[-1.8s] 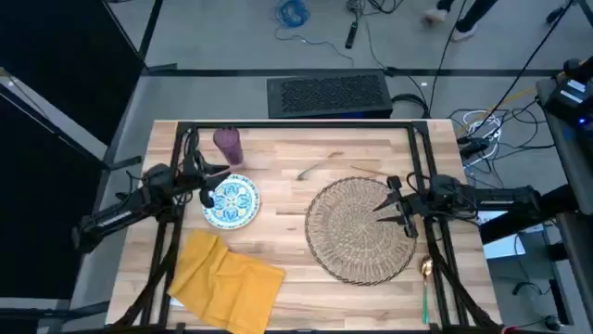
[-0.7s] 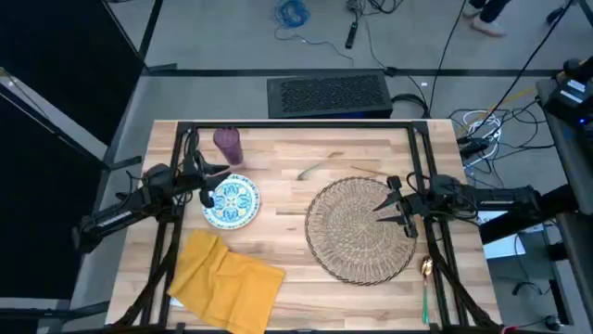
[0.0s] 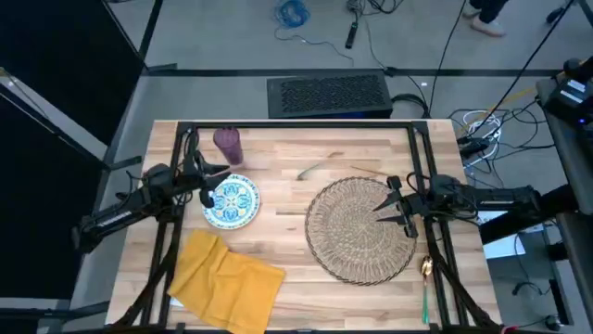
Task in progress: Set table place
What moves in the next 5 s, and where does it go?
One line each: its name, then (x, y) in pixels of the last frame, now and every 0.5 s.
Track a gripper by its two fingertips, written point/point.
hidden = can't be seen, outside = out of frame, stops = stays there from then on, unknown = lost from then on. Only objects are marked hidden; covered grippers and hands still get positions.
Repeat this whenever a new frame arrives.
left gripper: (230, 173)/(230, 166) (230, 172)/(230, 165) (226, 166)/(225, 160) (215, 151)/(213, 145) (211, 130)/(208, 124) (214, 133)/(213, 127) (225, 164)/(225, 158) (255, 193)/(254, 188) (287, 210)/(286, 205) (301, 216)/(302, 212) (306, 219)/(308, 214)
right gripper: (372, 211)/(376, 221) (372, 210)/(376, 220) (374, 202)/(377, 212) (386, 186)/(387, 197) (401, 163)/(401, 174) (372, 135)/(369, 145) (344, 143)/(340, 152) (355, 160)/(352, 168) (367, 168)/(364, 176) (371, 169)/(368, 177) (378, 168)/(375, 176)

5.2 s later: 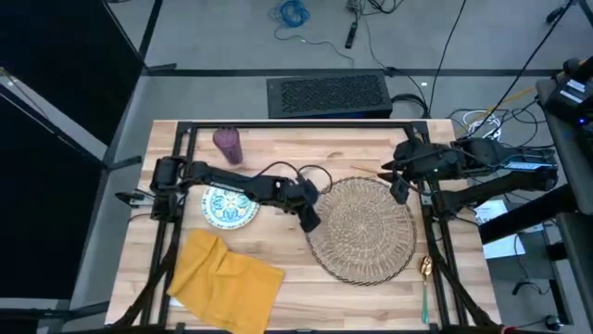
round woven placemat: (361, 230) (361, 230) (360, 230) (354, 238) (345, 246) (331, 252) (318, 251) (308, 249) stops
left gripper: (308, 220)/(310, 214) (307, 216)/(310, 212) (309, 225)/(311, 222) (301, 239)/(304, 237) (291, 254)/(294, 252) (278, 266)/(281, 264) (267, 266)/(269, 264) (251, 252)/(254, 248) (237, 227)/(241, 220) (218, 212)/(221, 204) (215, 213)/(218, 204)
right gripper: (381, 167)/(377, 175) (381, 168)/(377, 176) (381, 168)/(377, 176) (381, 168)/(377, 177) (381, 169)/(377, 177) (380, 171)/(377, 178) (380, 171)/(376, 179) (376, 173)/(373, 181) (369, 177)/(366, 186) (361, 184)/(359, 193) (355, 189)/(353, 198)

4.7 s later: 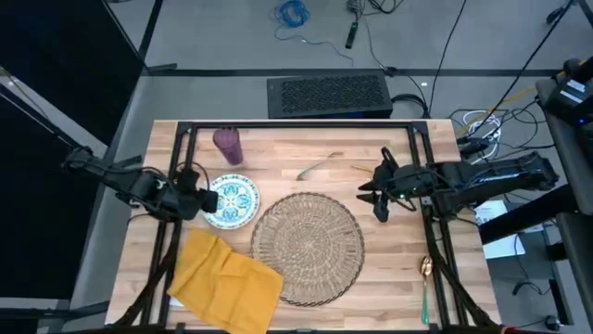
left gripper: (209, 209)/(212, 200) (219, 215)/(221, 207) (228, 222)/(231, 214) (230, 219)/(233, 211) (226, 211)/(230, 201) (222, 211)/(226, 201) (225, 206)/(228, 197) (213, 191)/(217, 184) (210, 186)/(216, 179) (210, 184)/(218, 177) (210, 182)/(219, 174)
right gripper: (358, 187)/(356, 197) (353, 190)/(352, 199) (348, 192)/(347, 201) (325, 200)/(324, 209) (288, 212)/(288, 220) (267, 208)/(265, 215) (291, 194)/(288, 200) (307, 189)/(305, 194) (312, 187)/(309, 193) (315, 185)/(312, 191) (318, 179)/(316, 185)

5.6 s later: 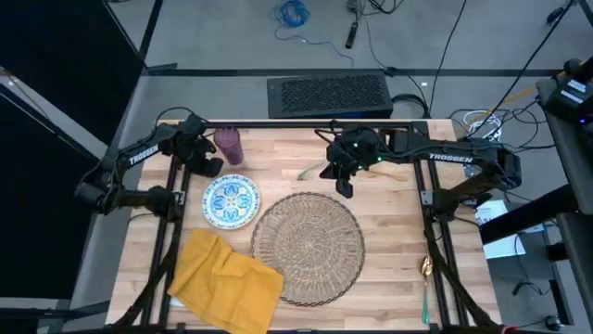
blue and white patterned plate: (231, 201) (231, 201) (233, 203) (236, 206) (238, 207) (240, 208) (240, 208) (240, 208) (243, 208) (247, 209) (250, 210)
purple cup: (229, 146) (230, 146) (236, 149) (245, 153) (247, 153) stops
left gripper: (209, 179)/(220, 172) (212, 181)/(222, 173) (217, 187)/(226, 179) (220, 191)/(228, 184) (219, 194)/(226, 186) (218, 197)/(226, 188) (219, 196)/(228, 188) (221, 199)/(229, 191) stops
right gripper: (322, 172)/(320, 177) (323, 172)/(320, 178) (323, 174)/(320, 179) (323, 175)/(320, 181) (323, 177)/(320, 182) (325, 180)/(322, 186) (326, 186)/(326, 193) (326, 186)/(326, 194) (326, 186)/(326, 194) (325, 186)/(326, 194) (326, 179)/(326, 188)

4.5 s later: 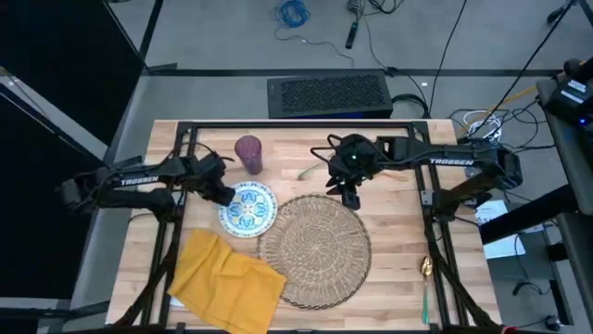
blue and white patterned plate: (247, 209) (250, 210) (254, 210) (258, 210) (262, 210) (269, 212) stops
left gripper: (226, 203)/(233, 195) (223, 201)/(229, 193) (227, 199)/(233, 192) (233, 198)/(239, 191) (238, 197)/(245, 190) (245, 196)/(251, 190) (244, 198)/(250, 192) (234, 206)/(239, 198) (239, 213)/(245, 205) stops
right gripper: (325, 186)/(326, 194) (326, 179)/(326, 188) (316, 179)/(316, 187) (303, 181)/(302, 188) (290, 182)/(289, 189) (287, 184)/(286, 191) (291, 183)/(290, 190) (301, 192)/(300, 198) (302, 199)/(302, 206) (301, 205)/(301, 212) (297, 210)/(297, 216)

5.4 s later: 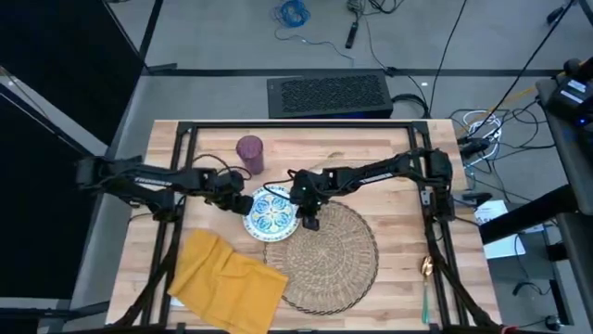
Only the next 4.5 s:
blue and white patterned plate: (271, 213) (275, 213) (279, 213) (283, 212) (284, 213) (287, 237) (299, 257) (319, 271) (323, 270) (325, 272)
left gripper: (246, 211)/(251, 204) (250, 208)/(255, 202) (255, 205)/(260, 199) (259, 202)/(263, 198) (262, 205)/(265, 202) (264, 226)/(267, 224) (275, 247)/(277, 245) (296, 262)/(298, 259) (301, 262)/(303, 259) (302, 265)/(306, 260)
right gripper: (296, 211)/(296, 217) (298, 212)/(298, 219) (300, 214)/(300, 220) (301, 208)/(301, 215) (304, 178)/(306, 185) (334, 165)/(333, 170) (363, 155)/(360, 159) (386, 151)/(383, 154) (391, 152)/(389, 156) (391, 152)/(389, 156)

